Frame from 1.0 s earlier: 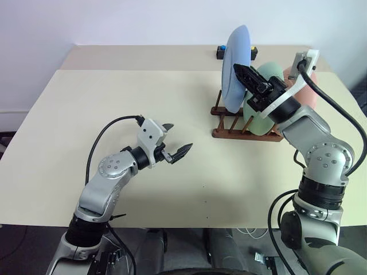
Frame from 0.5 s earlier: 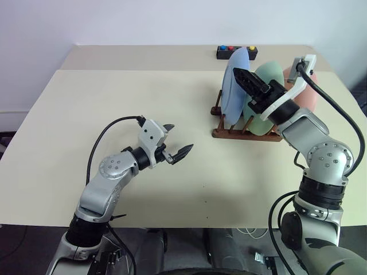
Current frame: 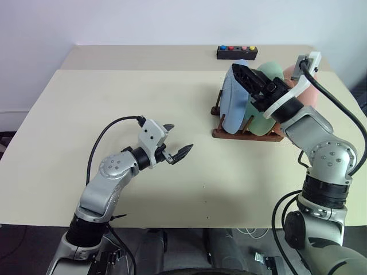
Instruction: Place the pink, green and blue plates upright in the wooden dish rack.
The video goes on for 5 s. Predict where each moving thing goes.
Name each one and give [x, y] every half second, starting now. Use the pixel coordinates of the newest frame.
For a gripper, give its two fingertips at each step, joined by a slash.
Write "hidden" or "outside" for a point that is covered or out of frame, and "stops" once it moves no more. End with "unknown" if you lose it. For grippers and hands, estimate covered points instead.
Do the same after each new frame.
green plate: [264, 99] [267, 100] [279, 99] [279, 105] [279, 105] [277, 103] [274, 101] [264, 99] stops
pink plate: [295, 101] [298, 103] [303, 101] [311, 104] [310, 104] [309, 104] [309, 104] [308, 105] [308, 105] [305, 104] [301, 103]
left gripper: [175, 125]/[194, 144] [172, 122]/[192, 141] [138, 125]/[159, 139] [144, 131]/[164, 146] [160, 134]/[178, 151] [186, 143]/[201, 166] [189, 144]/[203, 166] stops
right gripper: [232, 66]/[233, 64] [239, 66]/[266, 46] [272, 147]/[294, 126] [271, 155]/[291, 136] [292, 132]/[298, 128] [293, 125]/[295, 122] [283, 120]/[285, 117] [272, 120]/[274, 117] outside [348, 103]/[350, 100] [321, 97]/[324, 94]

